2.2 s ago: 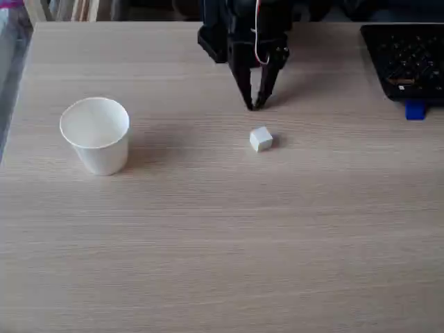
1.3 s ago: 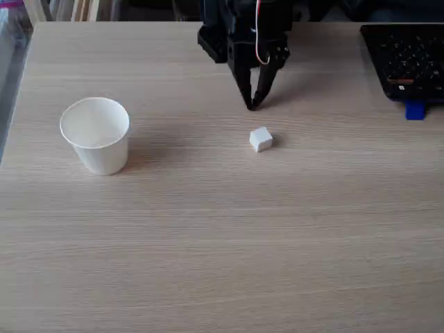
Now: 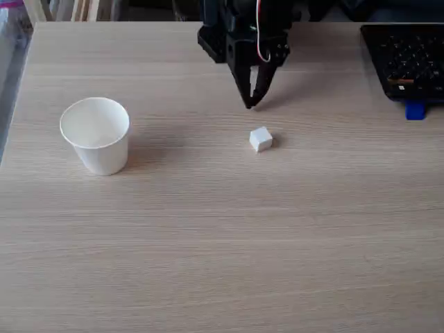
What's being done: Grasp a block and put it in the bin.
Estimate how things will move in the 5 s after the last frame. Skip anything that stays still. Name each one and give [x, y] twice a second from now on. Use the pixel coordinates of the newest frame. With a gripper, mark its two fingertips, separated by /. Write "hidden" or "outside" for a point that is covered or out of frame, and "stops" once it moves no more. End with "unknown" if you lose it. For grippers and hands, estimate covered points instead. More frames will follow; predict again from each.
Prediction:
gripper: [251, 106]/[251, 106] [248, 106]/[251, 106] [245, 113]/[261, 109] [246, 121]/[262, 117] [247, 125]/[263, 121] [248, 131]/[264, 127] [248, 135]/[265, 131] [250, 140]/[267, 136] [255, 143]/[272, 138] stops

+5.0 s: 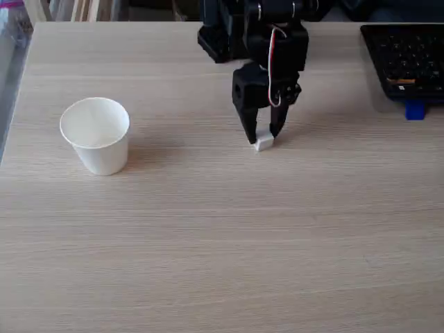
small white cube: [263, 139] [261, 140] [259, 139] [255, 133] [249, 123] [228, 119] [186, 120] [137, 119] [101, 112] [88, 107] [96, 131]
gripper: [255, 145]/[270, 140] [256, 146]/[268, 143] [254, 146]/[266, 143] [248, 140]/[260, 138] [241, 130]/[254, 129] [229, 121]/[243, 121] [176, 125]/[191, 129] [131, 122]/[146, 127] [93, 114]/[107, 121] [80, 106]/[93, 113] [81, 107]/[101, 119]

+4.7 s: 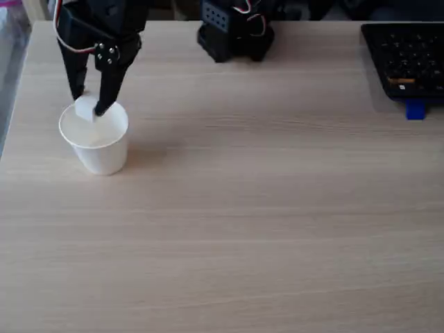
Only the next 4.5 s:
small white cube: [87, 107] [101, 146] stops
gripper: [81, 106]/[94, 114] [82, 108]/[104, 120] [86, 108]/[105, 119] [141, 107]/[142, 108] [228, 119]/[228, 119] [253, 121]/[253, 121] [250, 113]/[250, 113] [245, 109]/[245, 109] stops

